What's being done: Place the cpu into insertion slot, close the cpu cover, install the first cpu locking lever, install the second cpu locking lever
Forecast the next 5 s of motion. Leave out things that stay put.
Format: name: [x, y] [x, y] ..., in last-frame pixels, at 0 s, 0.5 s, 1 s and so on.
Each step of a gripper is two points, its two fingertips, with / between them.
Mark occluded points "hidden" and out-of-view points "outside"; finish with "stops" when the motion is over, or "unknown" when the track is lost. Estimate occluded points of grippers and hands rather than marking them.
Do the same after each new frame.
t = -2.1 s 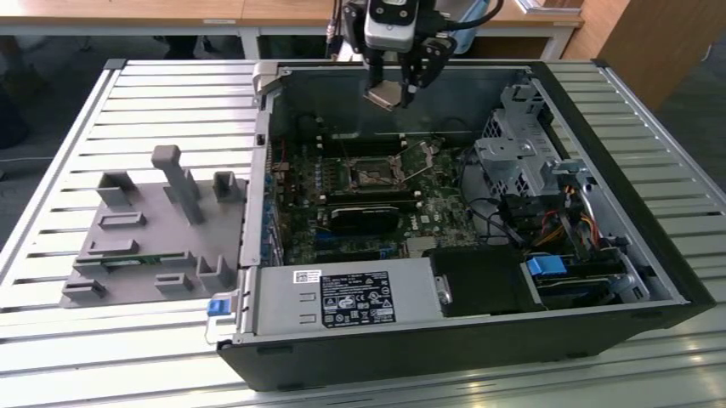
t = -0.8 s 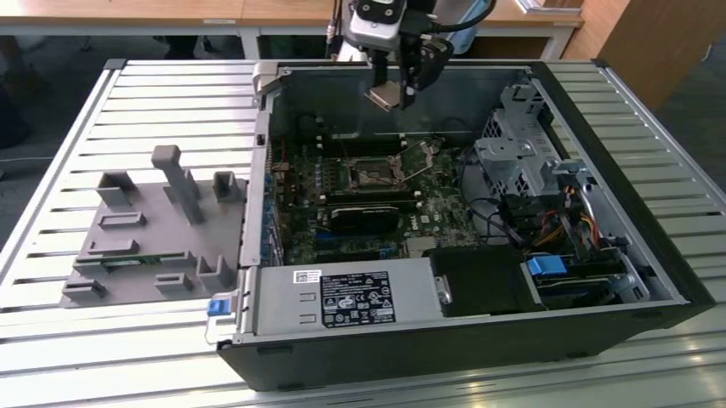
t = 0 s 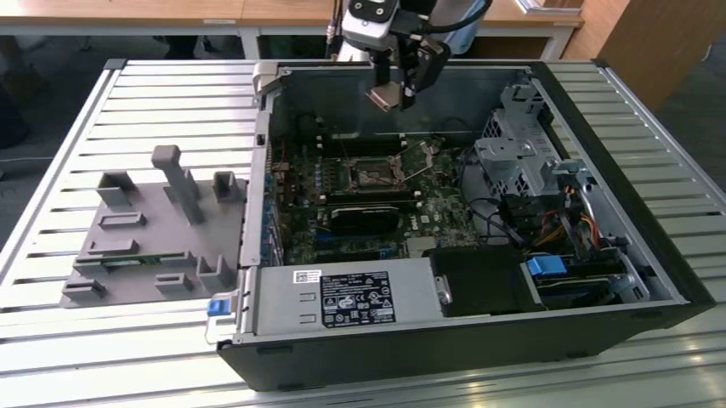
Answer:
silver cpu chip: [388, 96] [388, 97] [389, 98] [389, 99] [389, 100] [389, 102] [389, 105] [388, 109] [388, 112] [387, 115] [386, 118]
gripper: [403, 112]/[382, 93] [403, 114]/[384, 94] [402, 115]/[386, 94] [401, 116]/[388, 95] [401, 118]/[390, 96] [400, 119]/[390, 97] [399, 123]/[389, 101] [398, 128]/[389, 106] [397, 130]/[390, 108] [396, 134]/[390, 112] [395, 136]/[389, 114]

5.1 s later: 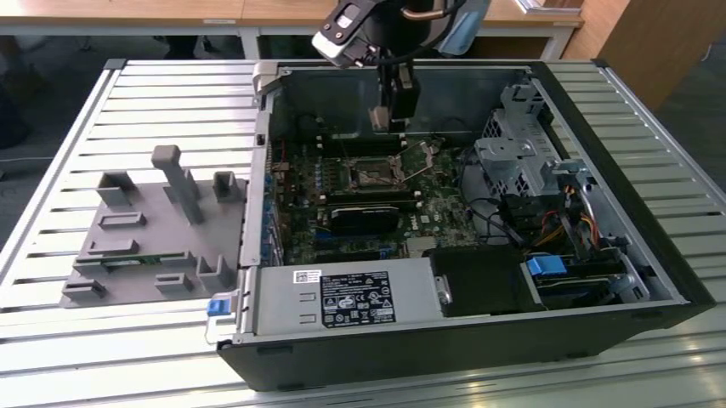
silver cpu chip: [386, 119] [385, 121] [384, 123] [383, 125] [383, 128] [382, 131] [382, 133] [381, 135] [381, 137] stops
gripper: [394, 136]/[388, 114] [394, 138]/[387, 117] [393, 139]/[386, 117] [391, 142]/[385, 120] [391, 144]/[385, 123] [390, 148]/[384, 127] [389, 151]/[384, 130] [389, 152]/[383, 131] [389, 154]/[383, 133] stops

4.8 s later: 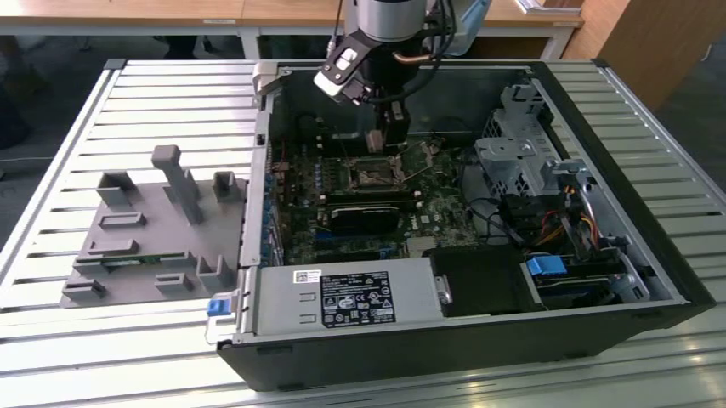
silver cpu chip: [380, 141] [380, 144] [380, 147] [379, 150] [378, 154] [377, 157] [377, 159] [376, 161] stops
gripper: [388, 157]/[383, 136] [387, 161]/[382, 140] [386, 164]/[381, 143] [386, 167]/[380, 146] [384, 170]/[379, 150] [382, 173]/[377, 153] [381, 175]/[377, 155] [380, 177]/[376, 157] [378, 179]/[375, 159] stops

